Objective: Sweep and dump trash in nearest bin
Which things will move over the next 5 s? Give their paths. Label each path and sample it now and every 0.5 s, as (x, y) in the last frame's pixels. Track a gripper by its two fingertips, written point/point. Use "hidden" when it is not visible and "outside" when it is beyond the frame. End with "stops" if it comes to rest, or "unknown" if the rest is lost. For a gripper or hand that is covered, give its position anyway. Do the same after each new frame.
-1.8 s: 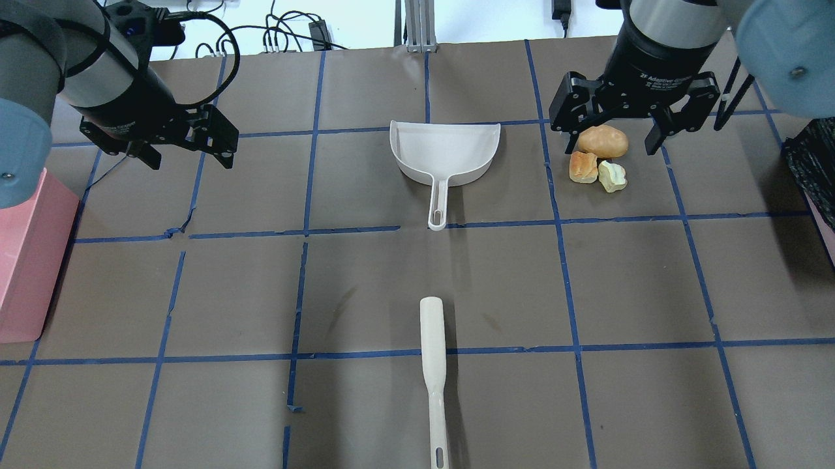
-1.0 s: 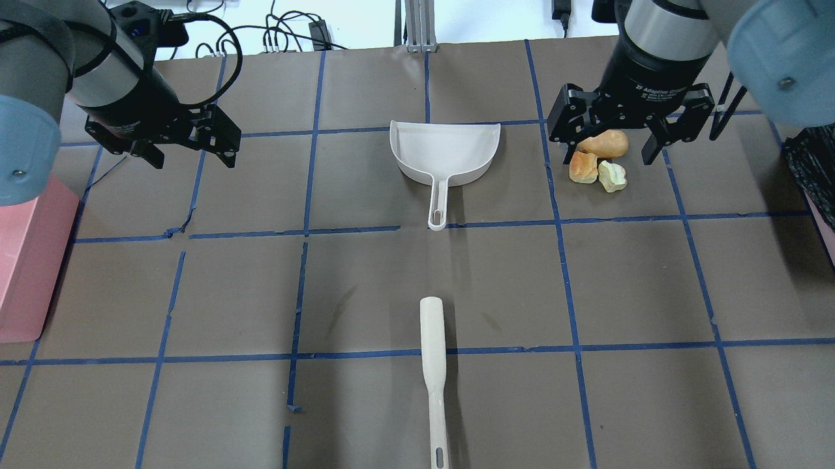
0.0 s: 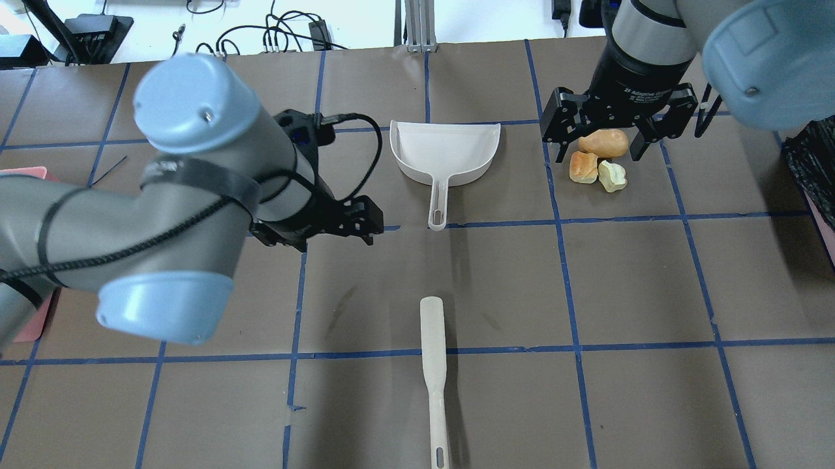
white hand brush: (434, 379) (434, 379) (434, 379) (434, 379) (434, 379) (434, 379) (434, 379) (434, 379) (434, 379) (435, 375) (439, 359)
robot's left gripper: (309, 247)/(370, 240) (375, 307)/(434, 301) (392, 346)/(450, 341) (396, 369)/(453, 364) (414, 384)/(469, 380) (423, 404)/(479, 403) (417, 421)/(474, 422) (414, 427)/(468, 428) (417, 426)/(470, 427) (433, 425)/(456, 426) (437, 420)/(454, 421)
robot's right gripper: (559, 158)/(629, 157) (557, 156)/(627, 155) (556, 156)/(627, 155) (556, 157)/(626, 155) (555, 158)/(625, 157) (549, 160)/(618, 159) (548, 161)/(617, 159) stops

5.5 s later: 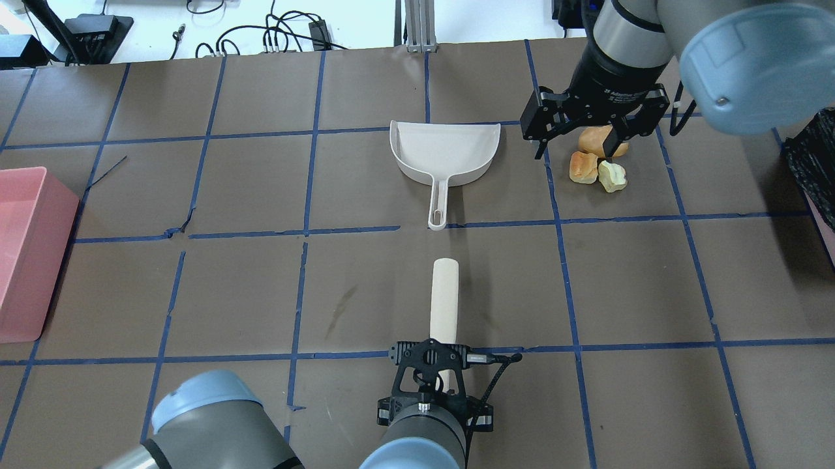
white hand brush: (442, 341) (379, 273) (311, 213) (265, 191) (264, 190) (264, 189) (268, 189) (283, 189) (364, 184) (467, 161) (527, 154)
white dustpan: (444, 160) (444, 160) (444, 160) (444, 160) (444, 160) (437, 160) (451, 145) (498, 121) (619, 111) (691, 122) (712, 138)
robot's left gripper: (432, 395)/(450, 396) (385, 322)/(404, 323) (289, 246)/(306, 245) (251, 227)/(268, 226) (250, 228)/(267, 227) (252, 225)/(268, 224) (253, 226)/(269, 225) (268, 228)/(284, 227) (355, 218)/(371, 218) (465, 185)/(480, 184) (520, 187)/(534, 186)
robot's right gripper: (537, 155)/(603, 153) (501, 171)/(554, 168) (451, 191)/(501, 188) (426, 200)/(474, 197) (416, 206)/(461, 203) (428, 208)/(450, 207) (436, 200)/(453, 199) (521, 160)/(539, 154) (679, 142)/(695, 131) (800, 140)/(805, 126) (818, 121)/(812, 106)

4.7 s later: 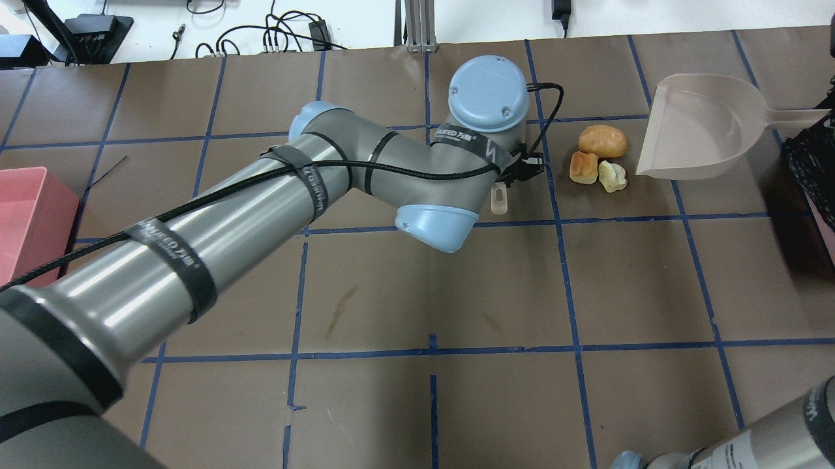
white hand brush: (502, 152) (539, 155) (563, 160) (590, 171) (627, 170) (596, 152) (543, 129) (486, 118) (413, 152) (383, 228) (379, 301)
white dustpan: (711, 126) (713, 144) (699, 148) (680, 149) (668, 151) (664, 151) (663, 150) (679, 144) (763, 115) hidden hidden
brown oval bread roll: (603, 142) (603, 142) (605, 142) hidden hidden hidden hidden (668, 132) (760, 104) hidden hidden
orange bread chunk: (583, 167) (584, 167) hidden hidden hidden hidden hidden (658, 166) (737, 133) hidden hidden
pale yellow food chunk: (612, 176) (612, 176) (613, 177) hidden hidden hidden hidden (683, 169) (767, 143) hidden hidden
robot's left gripper: (491, 183)/(506, 182) (530, 188)/(544, 188) (551, 193)/(565, 193) (583, 204)/(597, 204) (625, 204)/(641, 203) (658, 187)/(675, 186) (596, 177)/(612, 177) (464, 151)/(479, 152) (394, 188)/(410, 188) (360, 266)/(377, 267) (366, 344)/(384, 342)
robot's right gripper: (814, 131)/(815, 116) (814, 121)/(806, 106) (790, 128)/(784, 114) (766, 134)/(761, 120) (753, 141)/(748, 128) (752, 142)/(746, 129) (751, 141)/(745, 128) (752, 137)/(747, 123) outside outside outside

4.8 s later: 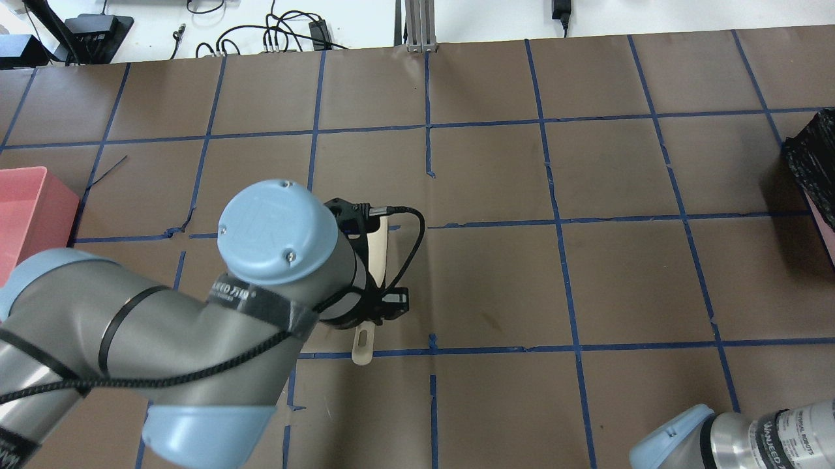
white hand brush: (372, 283) (388, 324) (394, 331) (414, 325) (427, 322) (426, 330) (422, 351) (423, 366) (428, 370) (430, 374) (433, 378)
white dustpan: hidden hidden hidden hidden hidden hidden hidden (764, 133) (680, 116) (617, 109) (553, 102)
robot's left gripper: (361, 318)/(378, 317) (384, 365)/(402, 363) (389, 371)/(407, 369) (404, 367)/(420, 365) (422, 362)/(438, 361) (420, 367)/(437, 367) (410, 392)/(426, 391) (419, 407)/(436, 405) (421, 411)/(438, 410) (425, 418)/(442, 417) (425, 421)/(442, 421)
robot's right gripper: outside outside outside outside outside outside outside outside (754, 135)/(768, 124) (656, 131)/(673, 124) (578, 130)/(598, 127)

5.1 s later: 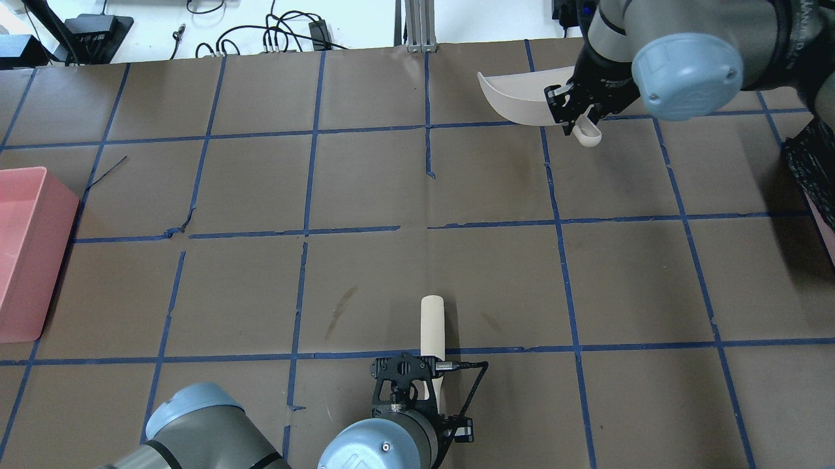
white dustpan: (541, 100) (503, 102) (465, 104) (432, 115) (423, 135) (421, 149) (420, 158) stops
robot's left gripper: (425, 422)/(442, 421) (423, 421)/(439, 421) (418, 416)/(435, 417) (419, 419)/(436, 420) (419, 420)/(436, 421) (419, 421)/(436, 422) (414, 417)/(446, 419) (404, 414)/(463, 417) (396, 376)/(459, 390) (344, 340)/(411, 363) (267, 293)/(335, 318)
robot's right gripper: (567, 130)/(586, 128) (526, 128)/(546, 126) (489, 141)/(508, 138) (437, 156)/(456, 154) (427, 170)/(445, 168) (420, 186)/(437, 184) (420, 192)/(437, 190) (420, 197)/(437, 195) (420, 202)/(438, 200) (410, 203)/(449, 198) (417, 173)/(467, 168)

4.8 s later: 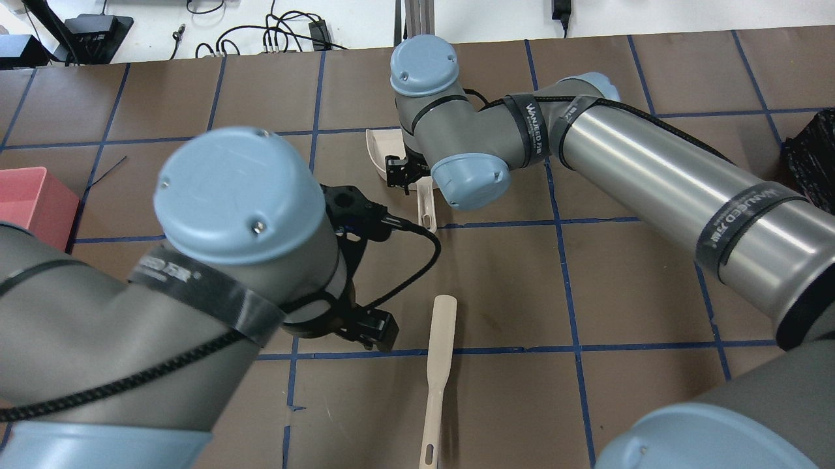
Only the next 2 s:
robot's left gripper: (299, 313)/(367, 338) (215, 266)/(284, 285) (137, 220)/(205, 232) (100, 162)/(168, 171) (92, 153)/(160, 163)
robot's right gripper: (409, 190)/(457, 185) (445, 149)/(501, 145) (511, 144)/(579, 139) (570, 159)/(643, 154) (575, 159)/(649, 154)

